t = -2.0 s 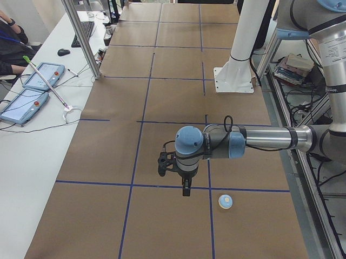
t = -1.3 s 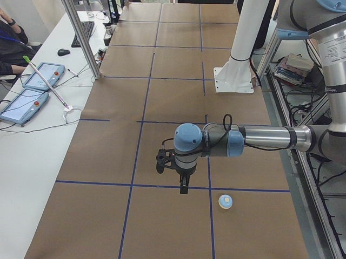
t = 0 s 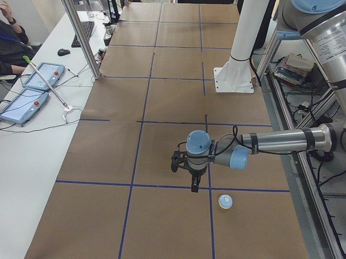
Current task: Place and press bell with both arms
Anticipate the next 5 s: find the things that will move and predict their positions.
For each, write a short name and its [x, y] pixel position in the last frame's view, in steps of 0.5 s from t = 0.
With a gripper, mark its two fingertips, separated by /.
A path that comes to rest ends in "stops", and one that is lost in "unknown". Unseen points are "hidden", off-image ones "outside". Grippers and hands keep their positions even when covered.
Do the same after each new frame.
small blue and white bell: [225, 202] [225, 202] [225, 202] [225, 202] [225, 202] [219, 195] [210, 185] [192, 155] [174, 126] [157, 97] [156, 77]
robot's left gripper: [195, 189]/[197, 171] [209, 205]/[212, 187] [216, 207]/[220, 190] [221, 209]/[226, 193] [223, 209]/[228, 193] [223, 206]/[226, 195] [208, 189]/[211, 179] [183, 165]/[186, 155] [159, 136]/[162, 127] [157, 101]/[158, 94] [157, 80]/[157, 74]

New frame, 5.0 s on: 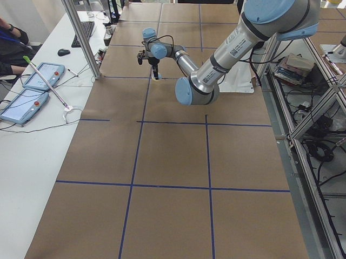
robot's left gripper: [157, 80]/[157, 74] [159, 77]/[159, 72] [158, 76]/[157, 68] [152, 80]/[153, 71] [144, 100]/[149, 91] [138, 137]/[145, 125] [146, 170]/[152, 154] [160, 183]/[165, 165] stops
robot's right gripper: [180, 7]/[179, 2] [180, 7]/[179, 2] [179, 7]/[179, 2] [175, 8]/[174, 4] [170, 14]/[168, 10] [165, 26]/[164, 22] [162, 46]/[163, 41] [155, 67]/[156, 61] [150, 76]/[151, 72] [152, 77]/[152, 77] [152, 77]/[152, 77]

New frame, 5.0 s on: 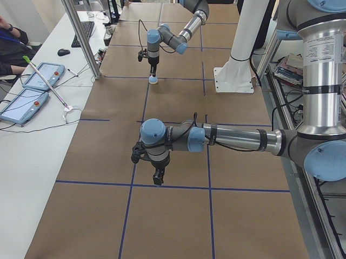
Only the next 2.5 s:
robot's left gripper: [161, 182]/[166, 164] [161, 182]/[166, 164] [162, 184]/[167, 165] [165, 189]/[169, 171] [172, 198]/[173, 178] [171, 197]/[173, 177]
robot's right gripper: [152, 77]/[152, 77] [151, 76]/[151, 76] [144, 69]/[146, 66] [142, 44]/[143, 39] [156, 25]/[154, 20] [171, 14]/[170, 9]

